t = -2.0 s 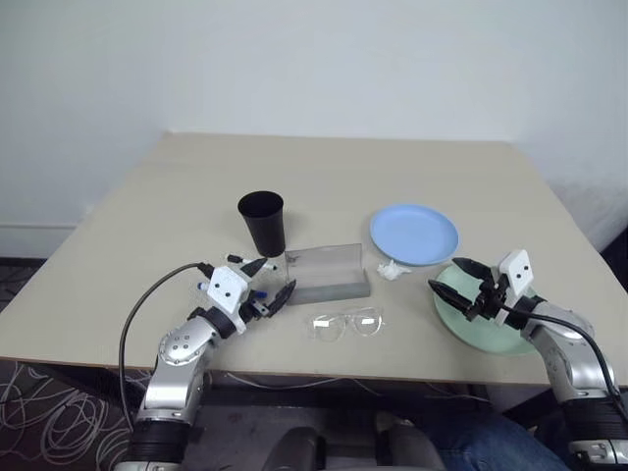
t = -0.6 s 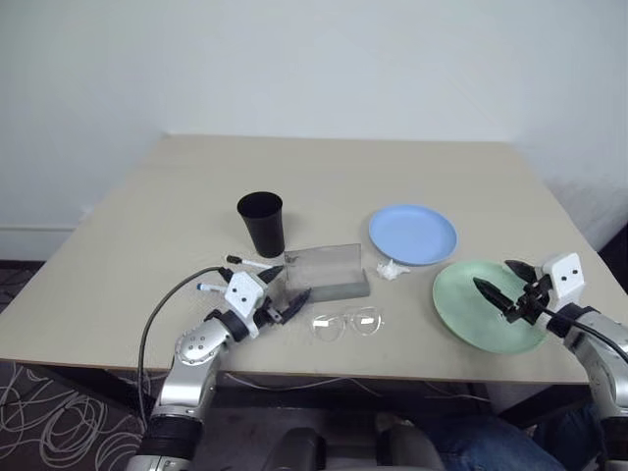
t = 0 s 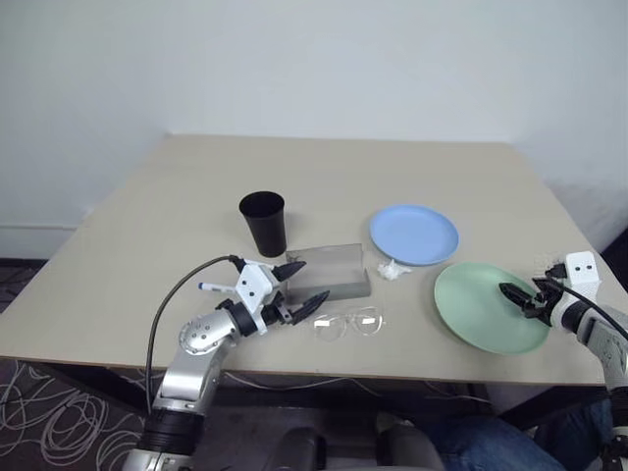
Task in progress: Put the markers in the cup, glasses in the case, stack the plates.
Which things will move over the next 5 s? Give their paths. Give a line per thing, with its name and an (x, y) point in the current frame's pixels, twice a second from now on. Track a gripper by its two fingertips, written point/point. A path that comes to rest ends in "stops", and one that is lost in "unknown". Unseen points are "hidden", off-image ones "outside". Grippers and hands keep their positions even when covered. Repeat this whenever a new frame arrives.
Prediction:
green plate: (490, 307) (495, 304) (494, 300) (495, 294) (507, 287) (510, 250) (452, 228) (425, 224) (418, 225) (412, 227) (412, 227)
right gripper: (532, 280)/(498, 285) (518, 298)/(506, 292) (522, 293)/(516, 288) (530, 288)/(524, 283) (548, 286)/(543, 281) (554, 249)/(550, 244) (491, 221)/(487, 217) (451, 221)/(446, 222) (427, 233)/(419, 243) (396, 251)/(388, 267) (397, 246)/(390, 256)

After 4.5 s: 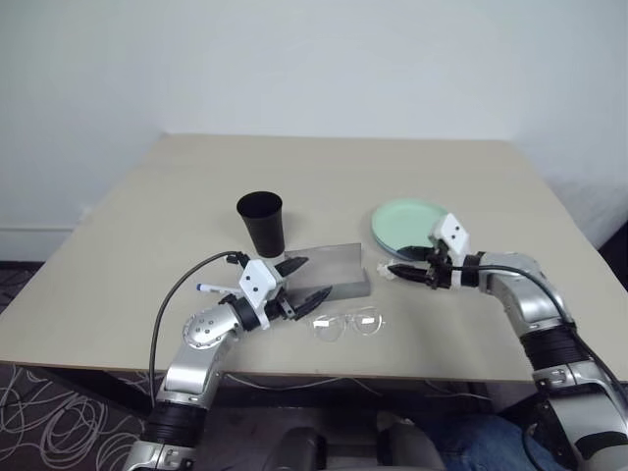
crumpled white tissue: (394, 270) (398, 260) (403, 251) (417, 228) (430, 231) stops
left gripper: (309, 258)/(333, 287) (311, 262)/(334, 290) (314, 266)/(336, 294) (315, 269)/(337, 296) (316, 262)/(336, 291) (325, 257)/(336, 290) (343, 270)/(343, 305) (349, 287)/(345, 321) (350, 297)/(346, 329) (349, 305)/(347, 320) (349, 311)/(347, 314)
right gripper: (396, 251)/(388, 267) (397, 246)/(390, 256) (397, 240)/(393, 245) (413, 216)/(407, 220) (429, 221)/(414, 232) (422, 243)/(409, 256) (410, 269)/(399, 284) (406, 270)/(394, 284) (410, 263)/(396, 276) (414, 265)/(400, 277) (418, 263)/(403, 275)

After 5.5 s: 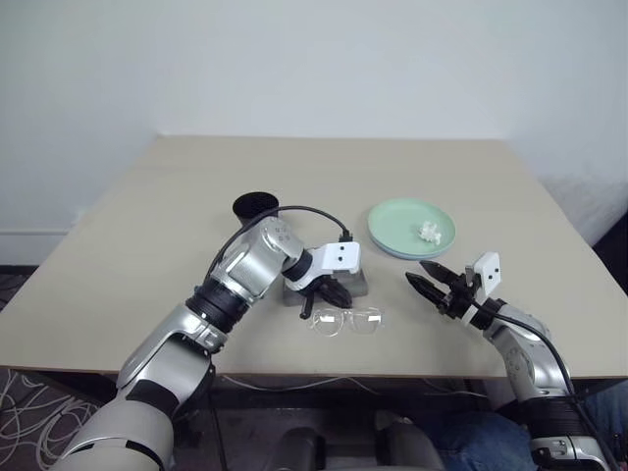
clear eyeglasses: (346, 320) (346, 320) (347, 318) (348, 314) (330, 246) (324, 254) (330, 262) (329, 269) (328, 279) stops
left gripper: (352, 304)/(350, 307) (351, 313)/(349, 317) (350, 312)/(348, 316) (351, 306)/(350, 309) (333, 236)/(332, 240) (325, 248)/(324, 252) (333, 258)/(333, 262) (330, 268)/(330, 272) (329, 280)/(328, 284) (332, 278)/(333, 284) (323, 238)/(327, 253)
right gripper: (419, 260)/(405, 273) (420, 263)/(405, 274) (419, 264)/(405, 275) (420, 262)/(404, 273) (419, 262)/(403, 273) (415, 263)/(400, 275) (413, 268)/(398, 279) (412, 266)/(397, 277) (410, 263)/(395, 275) (407, 262)/(394, 274) (406, 260)/(392, 273)

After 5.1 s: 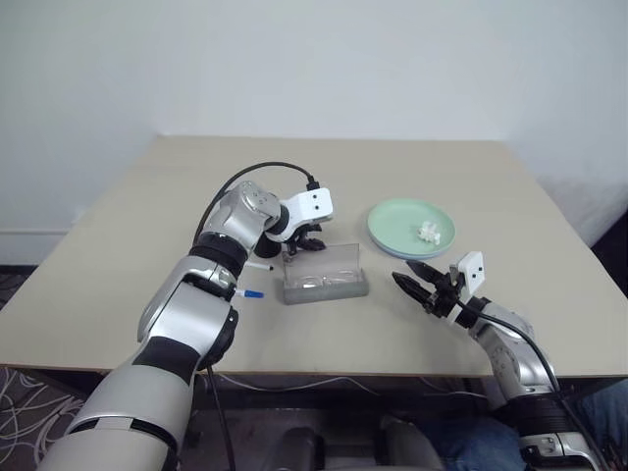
gray glasses case: (326, 275) (327, 282) (329, 289) stops
blue-capped marker: (231, 291) (231, 291) (231, 291) (231, 293) (231, 295) (230, 297) (239, 296) (265, 265) (283, 166) (253, 162) (264, 195)
left gripper: (322, 230)/(326, 247) (323, 246)/(324, 262) (326, 268)/(325, 285) (294, 275)/(290, 297) (263, 283)/(255, 310) (237, 289)/(228, 317) (246, 289)/(242, 304) (271, 261)/(271, 267) (285, 160)/(290, 165) (251, 153)/(259, 155) (251, 159)/(268, 165)
right gripper: (405, 260)/(391, 273) (407, 260)/(393, 272) (407, 258)/(392, 271) (403, 258)/(389, 271) (398, 258)/(385, 272) (396, 259)/(383, 273) (400, 265)/(387, 278) (400, 267)/(387, 280) (397, 264)/(386, 278) (394, 257)/(382, 272) (392, 252)/(380, 266)

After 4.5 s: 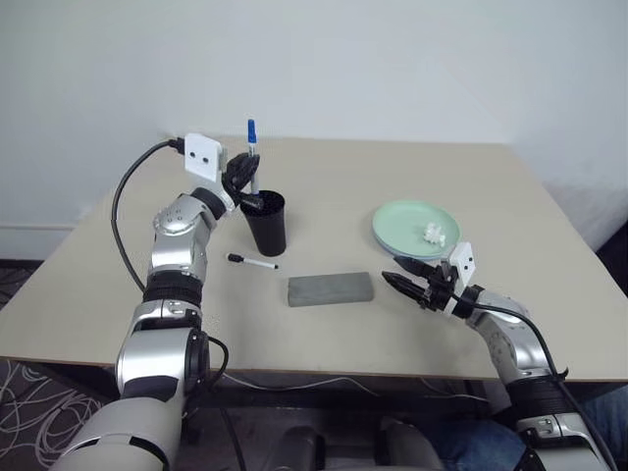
blue-capped marker: (253, 162) (264, 195) (271, 221) stops
black-capped marker: (250, 262) (250, 262) (250, 262) (250, 262) (250, 262) (250, 262) (250, 262) (250, 262) (250, 262) (245, 273) (243, 280)
left gripper: (251, 153)/(259, 155) (251, 159)/(268, 165) (251, 160)/(274, 172) (252, 143)/(271, 162) (237, 233)/(239, 261) (237, 248)/(234, 274) (242, 257)/(238, 285) (253, 255)/(251, 284) (255, 257)/(255, 287) (254, 265)/(256, 296) (245, 275)/(246, 292)
right gripper: (394, 257)/(382, 272) (392, 252)/(380, 266) (391, 247)/(379, 262) (391, 247)/(379, 262) (389, 248)/(377, 263) (392, 251)/(380, 266) (396, 256)/(384, 271) (398, 259)/(386, 273) (402, 266)/(390, 281) (405, 267)/(392, 281) (403, 260)/(389, 275)

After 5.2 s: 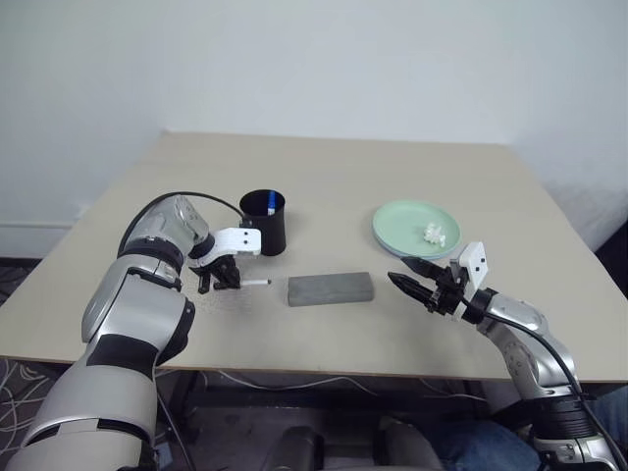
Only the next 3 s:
black-capped marker: (242, 284) (282, 267) (299, 197) (281, 158) hidden hidden hidden
left gripper: (239, 281)/(239, 287) (278, 265)/(279, 271) (296, 198)/(299, 204) (279, 161)/(285, 164) (259, 159)/(270, 164) (245, 152)/(265, 162) (225, 171)/(253, 184)
right gripper: (401, 258)/(388, 273) (401, 259)/(388, 274) (398, 254)/(385, 269) (395, 244)/(382, 260) (395, 238)/(382, 255) (399, 235)/(385, 252) (411, 232)/(397, 246)

